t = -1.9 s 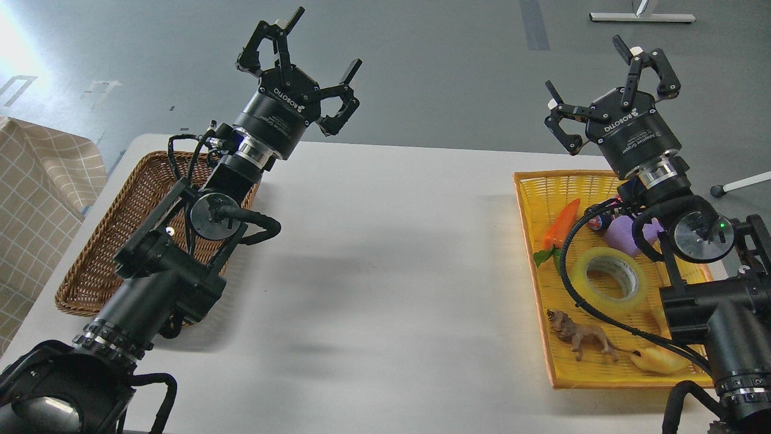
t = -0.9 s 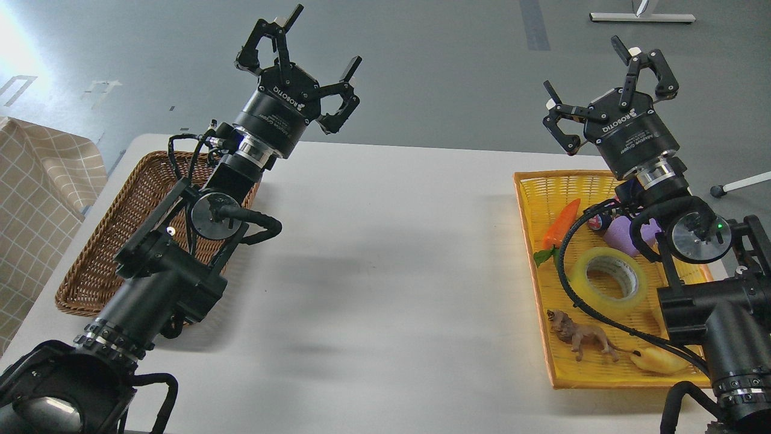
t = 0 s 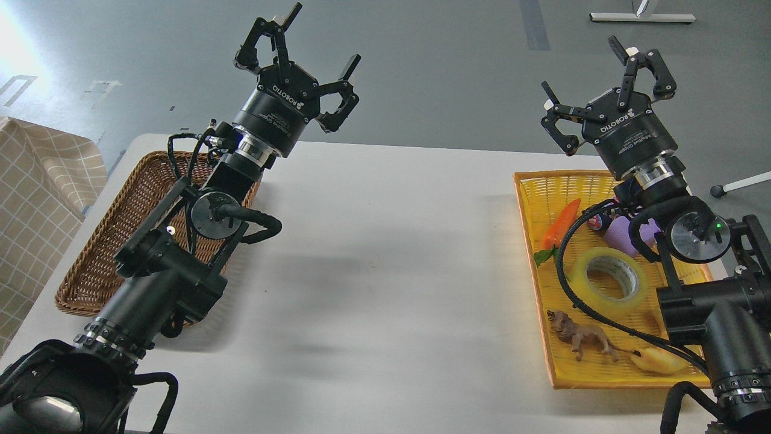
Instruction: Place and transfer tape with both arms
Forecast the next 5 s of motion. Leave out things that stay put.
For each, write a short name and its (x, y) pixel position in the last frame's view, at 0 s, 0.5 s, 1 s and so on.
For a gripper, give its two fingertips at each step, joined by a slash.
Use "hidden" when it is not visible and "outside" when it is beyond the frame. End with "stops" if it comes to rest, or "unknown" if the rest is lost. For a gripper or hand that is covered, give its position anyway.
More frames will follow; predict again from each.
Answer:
robot's right gripper: (610, 41)/(548, 82) (608, 40)/(546, 81) (600, 48)/(543, 93) (569, 62)/(546, 120) (586, 94)/(607, 135) (632, 167)/(675, 187) (645, 235)/(696, 243) (647, 264)/(696, 271) (629, 265)/(673, 272) (620, 276)/(650, 280) (628, 282)/(630, 282)

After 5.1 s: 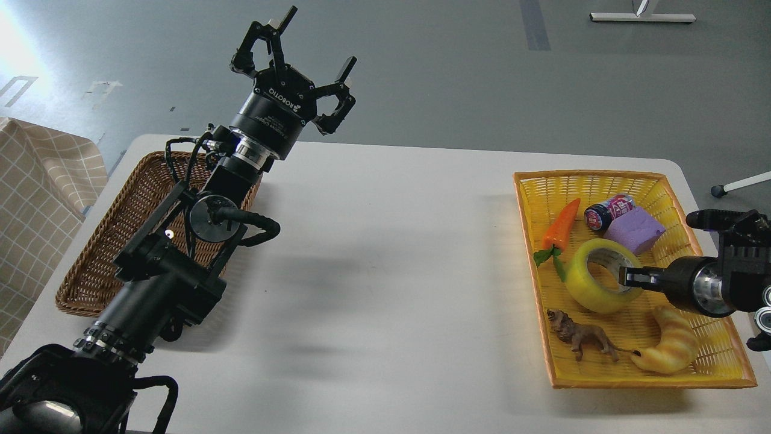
yellow tape roll: (604, 275) (622, 228) (516, 170) (433, 212) (403, 235) (391, 249) (393, 257) stops
robot's right gripper: (627, 276)/(629, 276) (649, 224)/(651, 224) (549, 162)/(553, 162) (458, 200)/(462, 200) (422, 222)/(427, 221) (413, 239)/(418, 238) (407, 246)/(423, 243) (390, 235)/(434, 228) (476, 120)/(517, 137) (606, 3)/(580, 67) outside/(547, 39)

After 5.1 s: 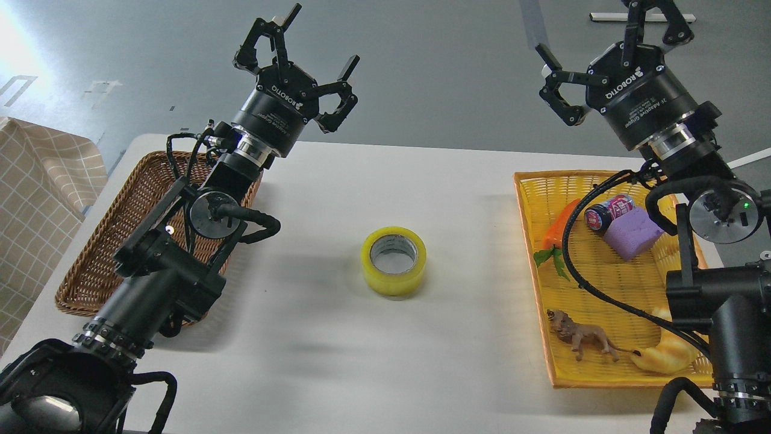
yellow tape roll: (394, 260) (394, 260) (394, 260) (394, 260) (394, 260) (394, 260) (394, 260) (394, 260) (394, 260) (392, 260) (351, 230)
robot's left gripper: (296, 9)/(350, 55) (296, 8)/(350, 54) (302, 12)/(353, 60) (350, 4)/(370, 58) (408, 102)/(371, 98) (379, 185)/(338, 162) (375, 223)/(336, 199) (385, 238)/(347, 214) (394, 247)/(357, 226) (371, 247)/(371, 247) (363, 223)/(363, 223)
robot's right gripper: outside/(543, 41) (627, 8)/(557, 59) (618, 11)/(549, 62) (615, 27)/(548, 77) (614, 35)/(547, 84) (598, 41)/(535, 90) (594, 73)/(535, 119) (605, 96)/(547, 137) (609, 105)/(551, 145) stops

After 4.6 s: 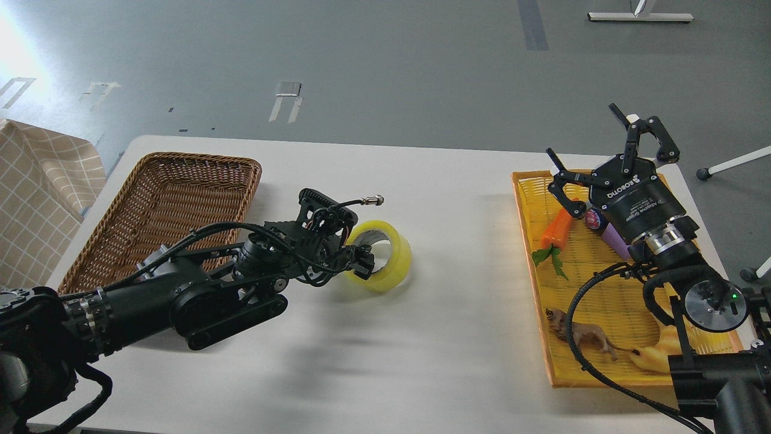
yellow tape roll: (378, 256) (339, 220) (300, 184) (255, 166) (204, 199) (174, 228) (164, 242) (173, 242) (182, 241) stops
robot's left gripper: (363, 249)/(363, 249) (365, 202)/(365, 202) (317, 146)/(317, 146) (245, 153)/(245, 153) (185, 190)/(185, 190) (164, 220)/(164, 220) (158, 236)/(150, 232) (181, 232)/(154, 220) (204, 174)/(163, 165) (229, 15)/(206, 50) outside
robot's right gripper: (610, 108)/(552, 147) (608, 109)/(551, 148) (608, 109)/(551, 148) (606, 111)/(550, 149) (604, 118)/(548, 156) (605, 122)/(549, 159) (605, 123)/(549, 161) (605, 123)/(549, 161) (604, 122)/(549, 160) (606, 112)/(549, 150) (612, 82)/(552, 123)

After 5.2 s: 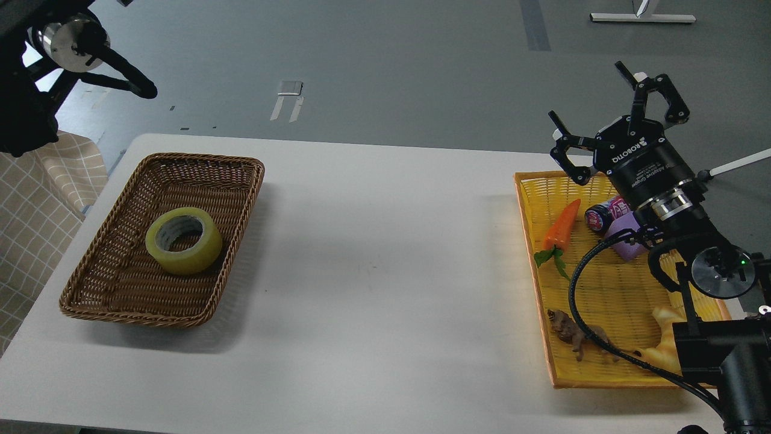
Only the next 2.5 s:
robot's left gripper: outside outside outside outside outside/(329, 15) outside/(330, 17)
robot's right gripper: (618, 64)/(556, 108) (627, 32)/(563, 81) outside/(570, 47) outside/(539, 37) outside/(525, 46) (577, 12)/(521, 63)

